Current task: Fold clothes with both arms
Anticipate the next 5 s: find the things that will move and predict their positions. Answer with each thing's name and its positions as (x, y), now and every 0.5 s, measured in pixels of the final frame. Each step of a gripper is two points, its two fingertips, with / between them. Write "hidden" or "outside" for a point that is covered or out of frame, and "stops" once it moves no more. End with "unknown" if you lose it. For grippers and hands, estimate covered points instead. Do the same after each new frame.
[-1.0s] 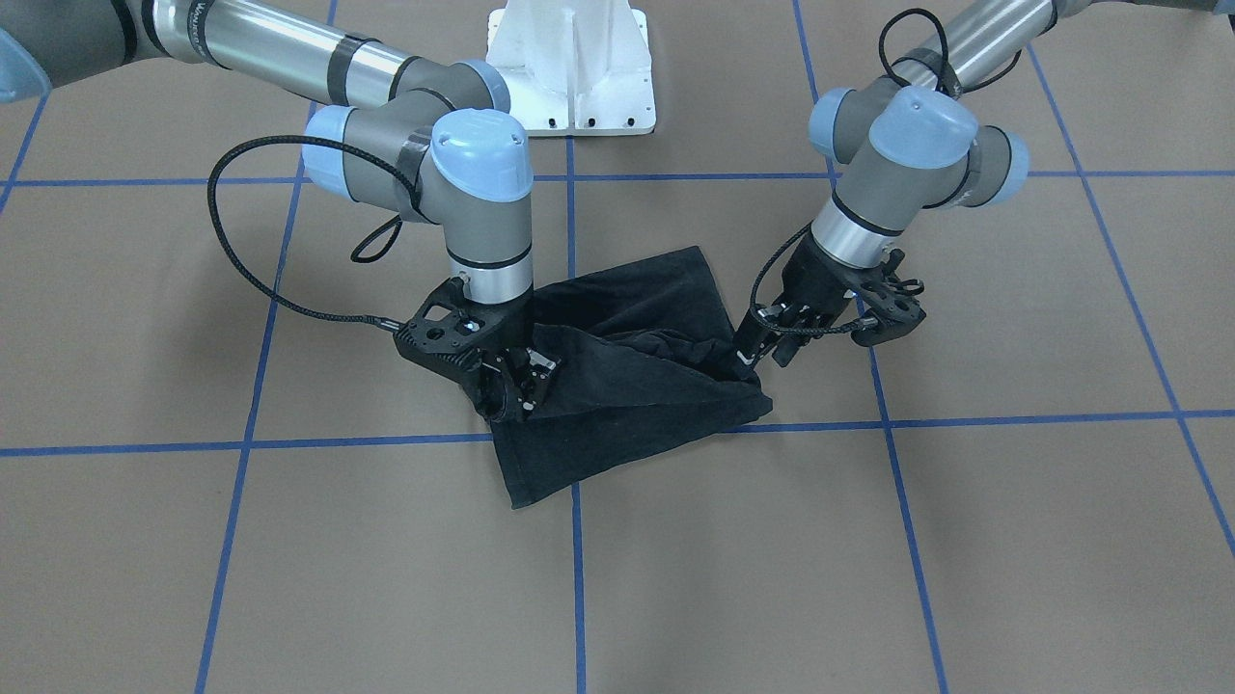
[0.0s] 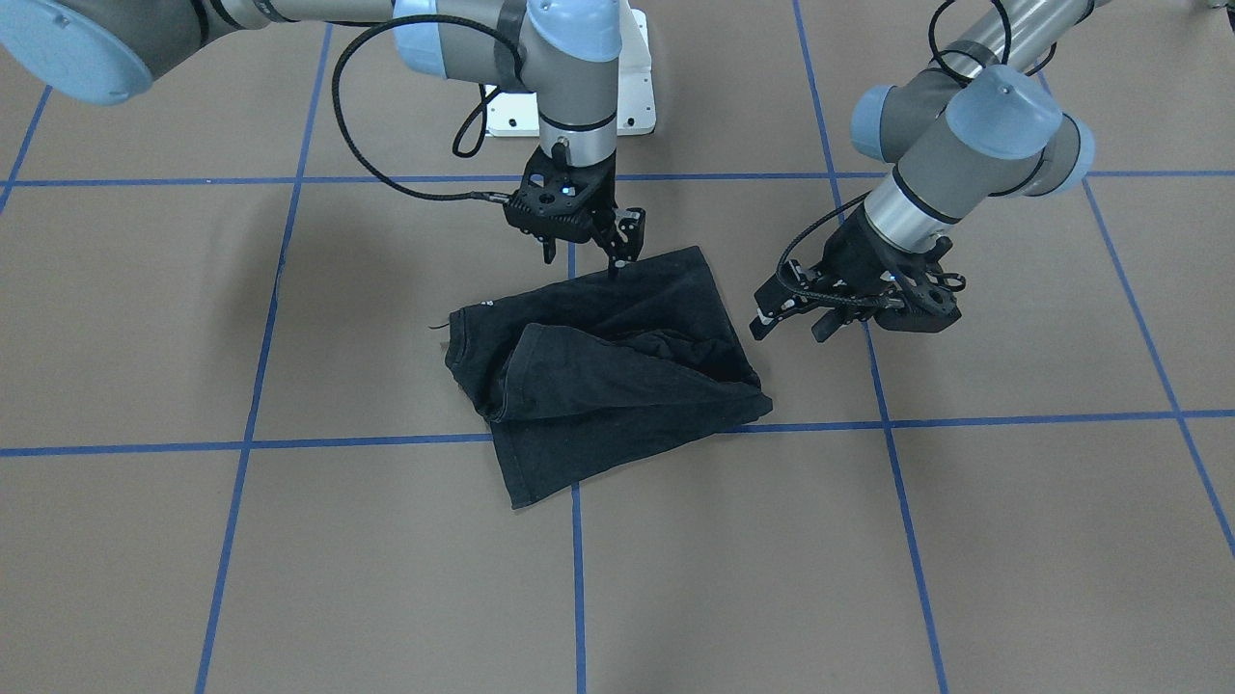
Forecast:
robot's left gripper: (813, 338)/(756, 335) (820, 330)/(763, 325) (820, 323)/(764, 317) (820, 318)/(764, 311) (821, 310)/(766, 303) (823, 310)/(767, 303) (823, 310)/(767, 302) (824, 306)/(769, 298) (826, 296)/(770, 287) (845, 305)/(788, 294) (966, 343)/(893, 324)
robot's right gripper: (612, 277)/(549, 260) (611, 291)/(594, 286) (601, 361)/(601, 361) (571, 471)/(571, 471) (586, 483)/(586, 483) (616, 414)/(611, 413) (641, 346)/(606, 338) (597, 374)/(597, 374) (561, 459)/(561, 459) (539, 478)/(538, 478) (411, 465)/(358, 462)

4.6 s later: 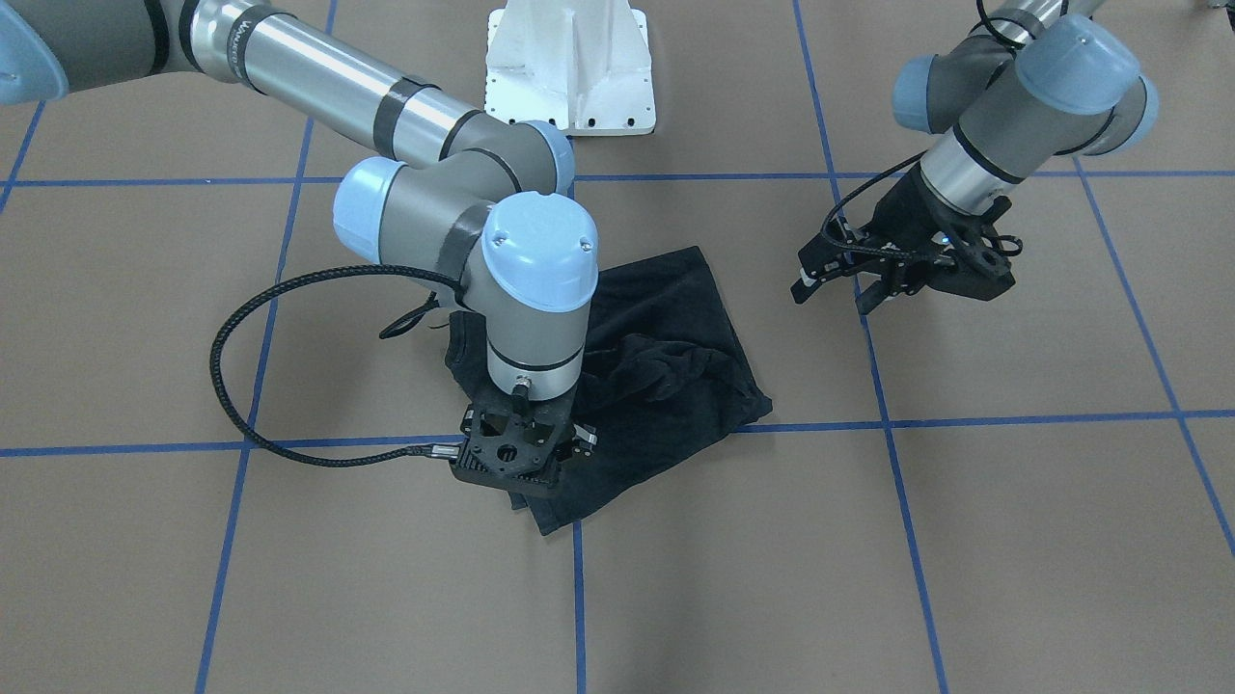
robot's left gripper: (854, 309)/(795, 298) (989, 348)/(914, 327) (1190, 325)/(1108, 304) outside/(1185, 257) outside/(1231, 231) outside outside stops
robot's right gripper: (531, 477)/(529, 477) (386, 462)/(322, 459) (133, 422)/(37, 431) outside outside outside outside outside outside outside outside

